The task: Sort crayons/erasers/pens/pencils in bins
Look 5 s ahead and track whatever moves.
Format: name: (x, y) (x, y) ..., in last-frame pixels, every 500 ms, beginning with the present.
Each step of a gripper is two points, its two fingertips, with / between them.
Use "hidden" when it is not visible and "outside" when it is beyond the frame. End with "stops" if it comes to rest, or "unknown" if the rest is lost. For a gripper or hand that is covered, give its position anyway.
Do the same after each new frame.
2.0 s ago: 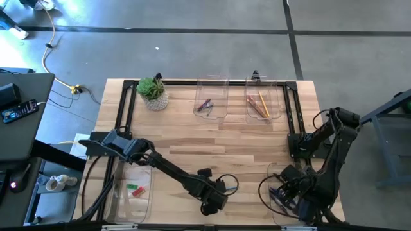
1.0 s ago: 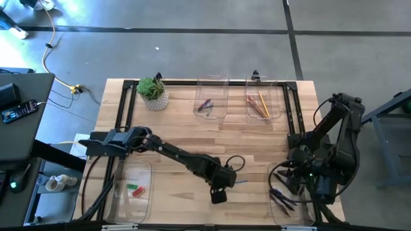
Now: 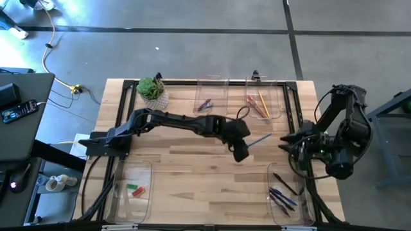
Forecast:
blue pencil: (259, 140) (266, 121) (266, 105) (258, 106) (259, 109) (261, 110) (264, 110) (267, 107) (271, 100) (270, 99) (266, 101)
robot's left gripper: (246, 148)/(246, 148) (254, 130)/(254, 130) (254, 115)/(254, 115) (256, 108)/(256, 108) (258, 111)/(258, 111) (259, 111)/(259, 111) (259, 110)/(259, 111) (255, 104)/(255, 106) (238, 90)/(238, 92) (222, 98)/(222, 100) (214, 100)/(214, 101)
robot's right gripper: (279, 146)/(280, 140) (276, 131)/(279, 126) (273, 115)/(277, 111) (273, 99)/(281, 99) (272, 92)/(279, 93) (271, 94)/(276, 94) (272, 95)/(273, 95) (274, 94)/(275, 94) (276, 87)/(277, 87) (267, 83)/(268, 83) (261, 88)/(261, 88)

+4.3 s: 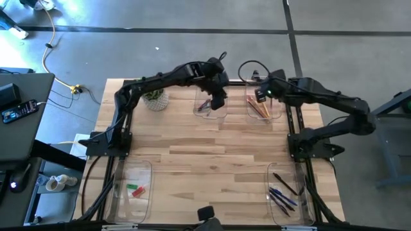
blue pencil: (271, 98) (268, 100) (264, 103) (261, 105) (258, 106) stops
robot's left gripper: (226, 95)/(227, 97) (216, 100)/(216, 101) (212, 99)/(212, 99) (208, 97)/(208, 98) (206, 98)/(206, 98) (206, 99)/(206, 100) (195, 101)/(195, 101) (177, 108)/(177, 108) (168, 117)/(168, 117) (166, 127)/(166, 127) (166, 132)/(166, 132)
robot's right gripper: (271, 85)/(271, 85) (263, 86)/(264, 86) (258, 91)/(258, 91) (257, 94)/(257, 94) (255, 96)/(258, 94) (256, 90)/(260, 89) (255, 87)/(259, 85) (253, 85)/(257, 83) (249, 81)/(253, 80) (248, 79)/(252, 77) (249, 77)/(253, 75)

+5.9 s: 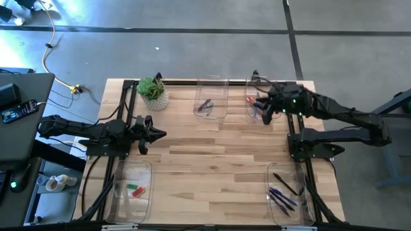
robot's right gripper: (253, 102)/(256, 99) (258, 118)/(258, 118) (259, 131)/(259, 131) (257, 136)/(257, 136) (257, 137)/(257, 137) (257, 132)/(257, 132) stops

